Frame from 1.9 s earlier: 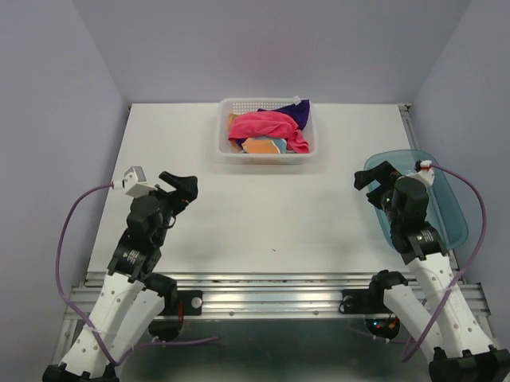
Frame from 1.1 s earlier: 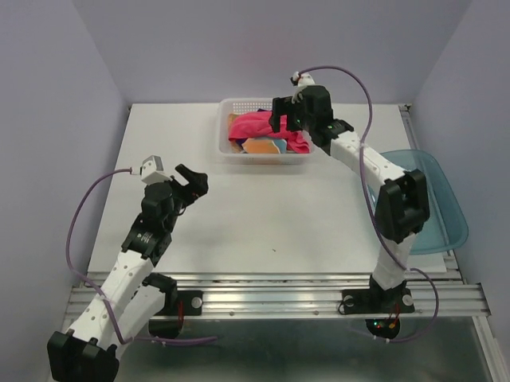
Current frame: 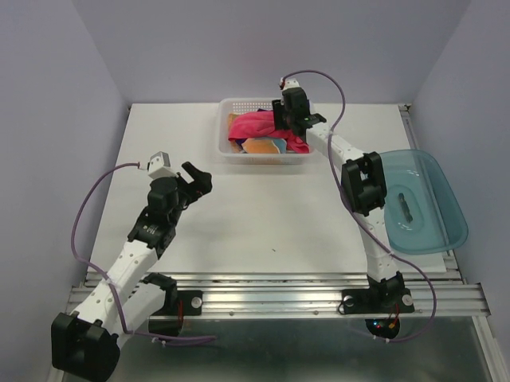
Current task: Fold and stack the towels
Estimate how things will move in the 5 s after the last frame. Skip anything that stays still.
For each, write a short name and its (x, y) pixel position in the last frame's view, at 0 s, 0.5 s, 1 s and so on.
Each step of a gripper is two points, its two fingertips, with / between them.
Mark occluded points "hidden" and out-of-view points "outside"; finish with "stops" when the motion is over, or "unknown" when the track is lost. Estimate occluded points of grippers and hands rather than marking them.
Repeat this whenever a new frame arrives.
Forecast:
pink towel: (269, 128) (269, 128) (266, 123) (245, 125) (244, 111) (249, 184) (267, 228) (276, 226) (276, 226) (279, 222) (283, 218)
robot's left gripper: (187, 185)/(209, 174) (184, 185)/(205, 174) (182, 184)/(204, 173) (180, 187)/(199, 175) (176, 193)/(193, 180) (176, 195)/(194, 181) (189, 208)/(207, 195) (205, 229)/(223, 216) (218, 244)/(236, 231) (230, 219)/(251, 207) (215, 195)/(237, 183)
robot's right gripper: (277, 121)/(289, 119) (280, 124)/(280, 124) (267, 94)/(267, 94) (216, 81)/(216, 81) (217, 46)/(217, 46) (260, 63)/(260, 63) (340, 177)/(340, 177) (335, 175)/(348, 180) (284, 197)/(308, 195) (290, 217)/(313, 219) (268, 224)/(291, 216)

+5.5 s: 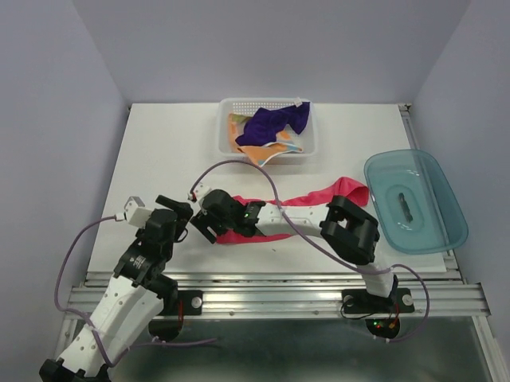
pink towel: (287, 213) (287, 214) (286, 215) (285, 215) (284, 214) (287, 213) (288, 213) (289, 213) (291, 207) (292, 200) (272, 168)
robot's left gripper: (173, 226)/(187, 205) (173, 228)/(188, 207) (178, 227)/(193, 206) (194, 230)/(211, 213) (211, 236)/(232, 225) (217, 233)/(235, 225) (228, 240)/(246, 234) (237, 251)/(252, 244) (240, 244)/(240, 244) (239, 208)/(239, 208) (233, 155)/(233, 155)
robot's right gripper: (205, 231)/(219, 214) (211, 228)/(217, 221) (210, 225)/(213, 222) (237, 196)/(237, 196) (252, 192)/(252, 192) (267, 176)/(267, 176) (269, 178)/(269, 178) (270, 178)/(270, 178) (272, 182)/(272, 182) (281, 166)/(281, 166) (327, 119)/(327, 119)

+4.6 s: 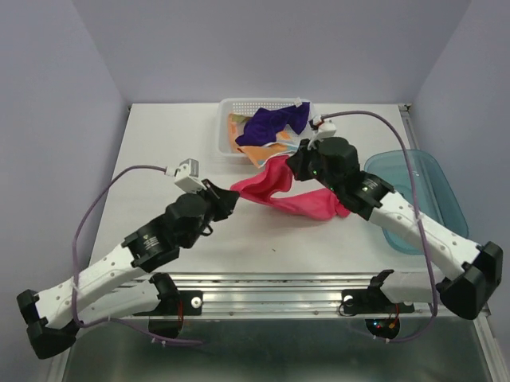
pink towel: (289, 193) (273, 175) (278, 205) (274, 210) (259, 197) (262, 176) (253, 152) (262, 194) (262, 206) (256, 188) (257, 176)
robot's left gripper: (237, 192)/(237, 192) (229, 150)/(229, 150) (219, 161)/(219, 161) (215, 162)/(215, 162) (226, 124)/(226, 124) (214, 99)/(214, 99) (197, 109)/(197, 109) (163, 158)/(163, 158) (193, 111)/(193, 111) (214, 112)/(214, 112) (216, 113)/(216, 113)
robot's right gripper: (287, 158)/(287, 158) (336, 113)/(336, 113) (336, 136)/(336, 136) (353, 148)/(353, 148) (309, 112)/(309, 112) (310, 90)/(310, 90) (325, 90)/(325, 90) (379, 128)/(379, 128) (315, 91)/(315, 91) (304, 103)/(304, 103) (297, 108)/(297, 108)

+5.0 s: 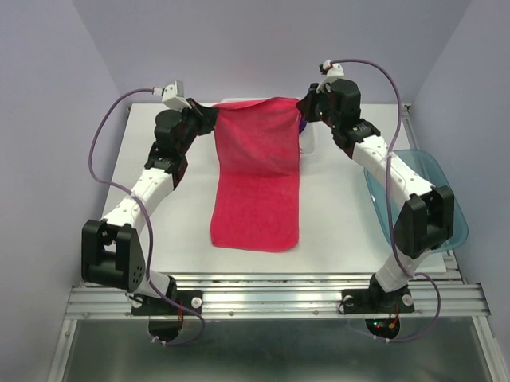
pink towel: (257, 174) (257, 193) (256, 207) stops
robot's left gripper: (217, 109)/(217, 109) (213, 145)/(213, 145) (213, 174)/(213, 174) (213, 200)/(213, 200) (215, 224)/(215, 224) (213, 235)/(213, 235) (205, 243)/(214, 233) (196, 213)/(213, 198) (207, 182)/(225, 174) (214, 177)/(228, 173) (217, 175)/(228, 172)
robot's right gripper: (297, 104)/(297, 104) (299, 139)/(299, 139) (295, 175)/(295, 175) (286, 205)/(286, 205) (290, 219)/(290, 219) (291, 234)/(291, 234) (286, 242)/(294, 240) (289, 214)/(307, 214) (296, 191)/(309, 193) (291, 186)/(300, 186) (290, 187)/(299, 187)

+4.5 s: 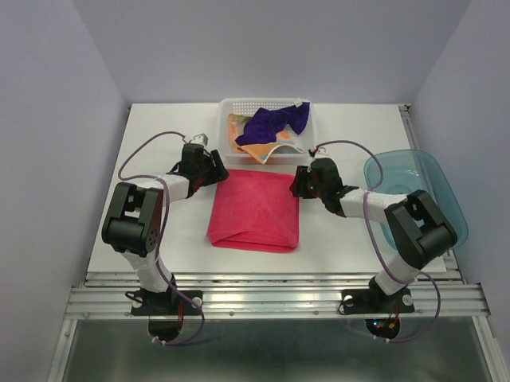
pink towel: (255, 210) (255, 210) (255, 210) (255, 210) (255, 210) (255, 210) (255, 209) (259, 182) (265, 192) (263, 214) (262, 211)
robot's left gripper: (214, 177)/(228, 173) (217, 175)/(228, 172) (222, 170)/(226, 169) (225, 170)/(225, 170) (225, 170)/(225, 170) (225, 169)/(225, 169) (224, 168)/(224, 168) (213, 154)/(213, 154) (196, 160)/(196, 160) (206, 174)/(206, 174) (217, 167)/(217, 167)
robot's right gripper: (291, 186)/(300, 186) (290, 187)/(299, 187) (288, 184)/(296, 184) (291, 184)/(298, 184) (291, 182)/(299, 182) (292, 183)/(298, 183) (296, 183)/(296, 183) (307, 151)/(307, 151) (323, 165)/(323, 165) (320, 179)/(320, 179) (311, 180)/(311, 180)

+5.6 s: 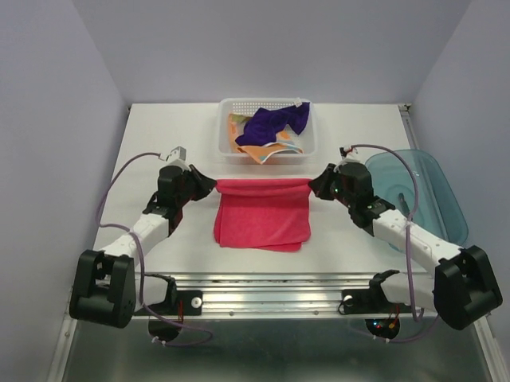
pink towel: (262, 214) (262, 222) (262, 223) (264, 224) (264, 224) (264, 224) (262, 224) (292, 210) (321, 197) stops
robot's left gripper: (214, 181)/(214, 181) (213, 208)/(213, 208) (214, 220)/(214, 220) (204, 231)/(220, 218) (206, 222)/(224, 210) (222, 217)/(230, 212) (222, 216)/(231, 212) (214, 214)/(233, 205) (214, 211)/(233, 203) (265, 207)/(285, 204) (290, 205)/(295, 205)
robot's right gripper: (310, 182)/(310, 182) (308, 211)/(308, 211) (307, 230)/(307, 230) (302, 239)/(315, 244) (300, 227)/(316, 232) (290, 230)/(300, 232) (294, 227)/(294, 227) (321, 192)/(321, 192) (345, 179)/(345, 179) (353, 187)/(353, 187) (348, 187)/(348, 187)

